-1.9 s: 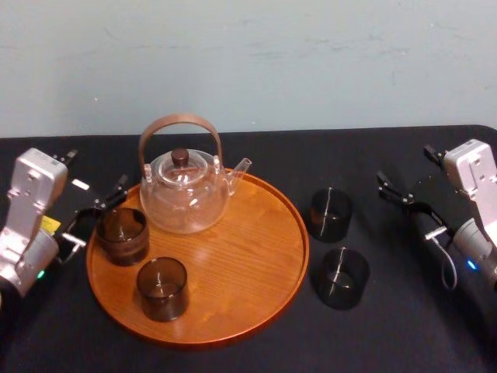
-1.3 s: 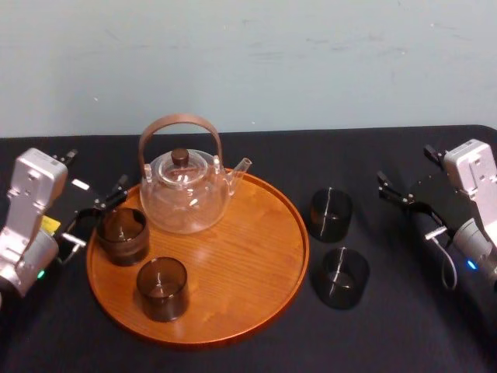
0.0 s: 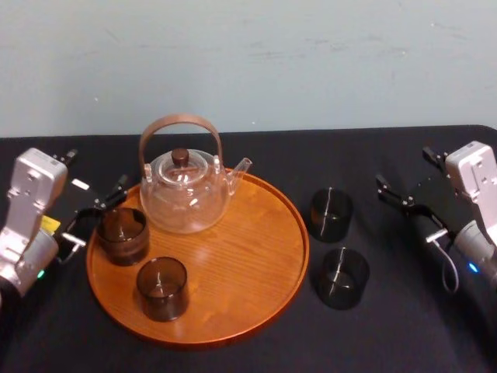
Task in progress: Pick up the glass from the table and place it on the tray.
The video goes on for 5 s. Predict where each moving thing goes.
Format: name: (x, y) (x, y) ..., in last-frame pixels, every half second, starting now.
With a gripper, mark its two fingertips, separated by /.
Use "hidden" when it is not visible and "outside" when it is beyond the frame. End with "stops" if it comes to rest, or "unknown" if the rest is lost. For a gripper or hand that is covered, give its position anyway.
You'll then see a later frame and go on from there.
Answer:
robot's right gripper: (381, 174)/(425, 151) (390, 189)/(434, 164) (398, 214)/(440, 189) (390, 246)/(429, 218) (378, 272)/(414, 240) (361, 290)/(395, 255) (349, 296)/(380, 260) (339, 295)/(370, 261) (333, 289)/(363, 256) (324, 279)/(355, 247) (321, 280)/(351, 248)

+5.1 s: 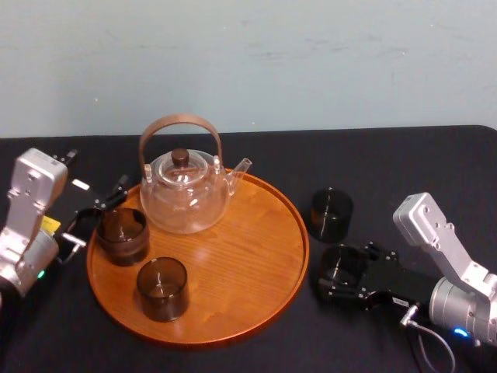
dark tinted glass: (342, 275) (342, 275) (342, 273) (335, 248) (305, 248) (275, 249) (253, 254) (247, 266) (243, 273) (243, 276) (244, 278)
robot's right gripper: (322, 279)/(350, 249) (323, 278)/(350, 248) (323, 276)/(351, 246) (315, 255)/(341, 222) (278, 244)/(302, 208) (246, 252)/(267, 213) (234, 262)/(254, 224) (227, 278)/(246, 239) (225, 282)/(243, 244) (225, 285)/(243, 248) (227, 286)/(245, 250)

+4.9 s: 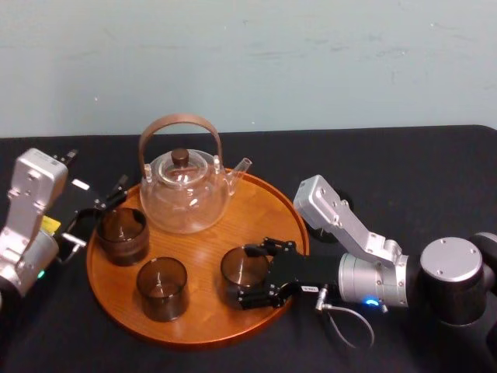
robot's right gripper: (227, 286)/(245, 250) (226, 289)/(246, 248) (226, 288)/(246, 248) (241, 290)/(261, 249) (278, 294)/(297, 250) (319, 257)/(347, 223) (340, 236)/(372, 210) (337, 227)/(370, 204) (330, 219)/(363, 196) (324, 216)/(356, 194) (317, 214)/(348, 193)

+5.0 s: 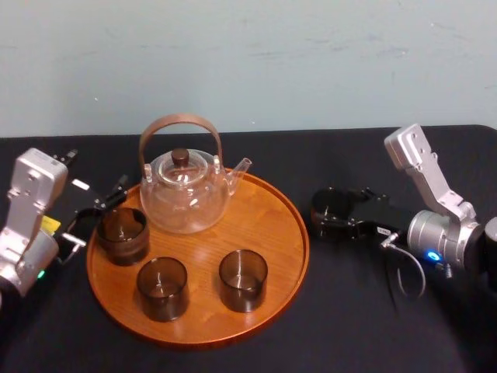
dark tinted glass: (331, 214) (331, 214) (331, 214) (331, 214) (317, 205) (299, 194) (278, 194) (268, 204) (265, 211) (264, 216) (264, 221)
robot's right gripper: (317, 214)/(348, 193) (312, 213)/(343, 191) (314, 211)/(342, 192) (314, 211)/(342, 192) (311, 197)/(339, 175) (288, 187)/(314, 161) (261, 195)/(286, 168) (249, 206)/(273, 178) (247, 215)/(270, 189) (247, 222)/(270, 196) (247, 223)/(271, 195)

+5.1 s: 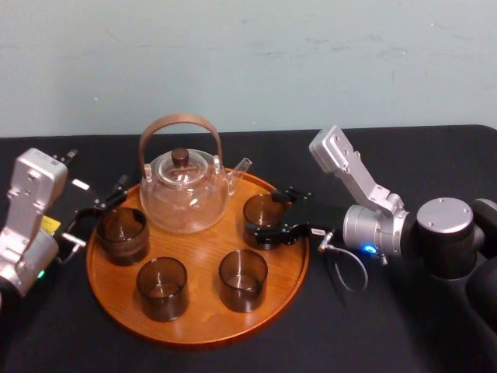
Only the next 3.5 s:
robot's right gripper: (247, 224)/(272, 195) (247, 223)/(272, 194) (261, 224)/(286, 193) (295, 223)/(321, 190) (338, 203)/(372, 175) (364, 185)/(406, 166) (359, 179)/(401, 162) (359, 180)/(401, 163)

